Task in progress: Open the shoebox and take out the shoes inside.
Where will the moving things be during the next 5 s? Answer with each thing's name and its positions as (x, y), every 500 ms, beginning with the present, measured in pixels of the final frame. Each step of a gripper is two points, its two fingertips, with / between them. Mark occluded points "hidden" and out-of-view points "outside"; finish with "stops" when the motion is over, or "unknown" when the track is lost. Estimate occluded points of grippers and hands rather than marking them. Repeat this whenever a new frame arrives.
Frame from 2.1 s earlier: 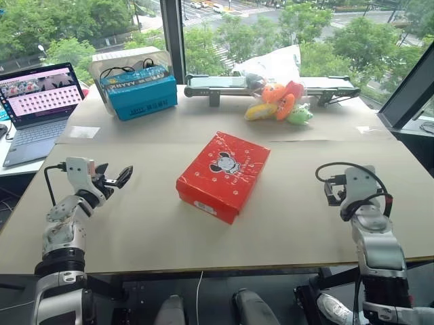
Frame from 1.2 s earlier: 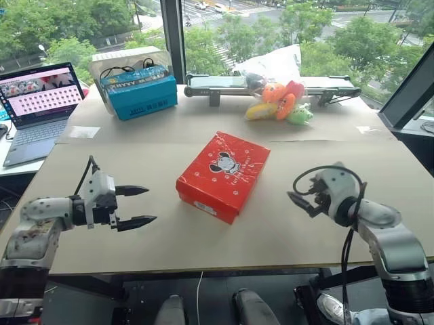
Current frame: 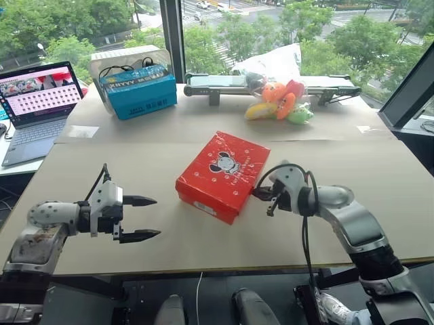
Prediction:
red shoebox with hinged lid: (222, 177) (217, 169) (207, 160) (196, 170) stops
brown child's shoe: hidden hidden (206, 171) (204, 171) (202, 171) (202, 171) (202, 171) (200, 172) (199, 173) (195, 169) (191, 135)
left gripper: (157, 202)/(161, 232) (159, 204)/(163, 234) (160, 207)/(164, 237) (162, 208)/(166, 238) (167, 207)/(171, 237) (169, 210)/(173, 240) (170, 211)/(174, 241) (171, 211)/(175, 242) (172, 212)/(176, 242) (172, 210)/(176, 240) (174, 209)/(178, 240)
right gripper: (250, 191)/(270, 178) (233, 163)/(248, 157) (187, 127)/(204, 125) (174, 130)/(187, 131) (209, 144)/(217, 163) (205, 144)/(216, 175) (192, 151)/(208, 174) (192, 160)/(207, 177) (192, 169)/(206, 180) (192, 165)/(203, 171) (191, 131)/(199, 137)

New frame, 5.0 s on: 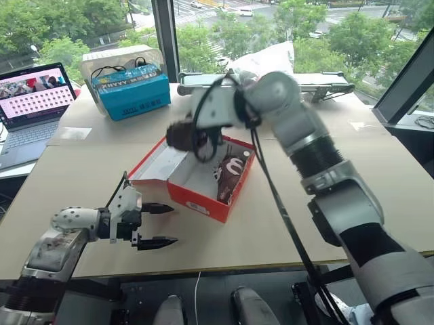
red shoebox with hinged lid: (196, 172) (198, 172) (192, 173) (189, 173) (190, 173) (194, 172) (196, 170) (196, 170) (194, 171) (185, 173) (182, 173)
brown child's shoe: (191, 135) (302, 69) (294, 151) (292, 161) (289, 160) (291, 162) (292, 160) (292, 160) (290, 161) (279, 162) (278, 161)
brown child's shoe: (231, 177) (232, 178) (227, 179) (225, 179) (226, 179) (229, 178) (231, 177) (231, 177) (229, 177) (221, 177) (208, 175)
left gripper: (174, 209)/(178, 240) (177, 209)/(182, 239) (182, 211)/(186, 241) (183, 211)/(187, 241) (185, 211)/(189, 242) (186, 214)/(189, 245) (186, 218)/(190, 249) (189, 219)/(193, 249) stops
right gripper: (191, 131)/(199, 137) (304, 47)/(304, 57) (304, 135)/(305, 143) (300, 149)/(303, 156) (297, 135)/(301, 144) (283, 117)/(289, 127) (231, 151)/(241, 174) (228, 148)/(243, 172) (225, 151)/(239, 171) (215, 162)/(227, 176) (209, 163)/(219, 174)

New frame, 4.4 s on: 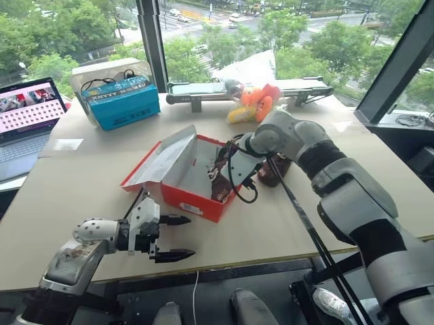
red shoebox with hinged lid: (186, 173) (183, 173) (180, 172) (184, 171) (190, 170) stops
brown child's shoe: (279, 162) (278, 161) (277, 160) (282, 161) (286, 162) (290, 164) (290, 163) (290, 163) (289, 163) stops
brown child's shoe: (223, 177) (210, 175) (198, 173) (203, 152) (218, 129) (264, 103) (337, 123) (324, 152) (329, 166) (326, 170) (327, 174)
left gripper: (191, 221)/(196, 253) (191, 220)/(196, 251) (191, 219)/(195, 250) (193, 217)/(197, 248) (196, 215)/(199, 246) (196, 214)/(200, 245) (198, 216)/(202, 247) stops
right gripper: (216, 162)/(229, 177) (210, 162)/(220, 174) (203, 163)/(212, 172) (210, 143)/(218, 151) (226, 120)/(232, 129) (268, 97)/(273, 105) (327, 116)/(333, 123) (320, 138)/(326, 144) (325, 140)/(333, 151) (323, 148)/(331, 156) (325, 155)/(334, 162)

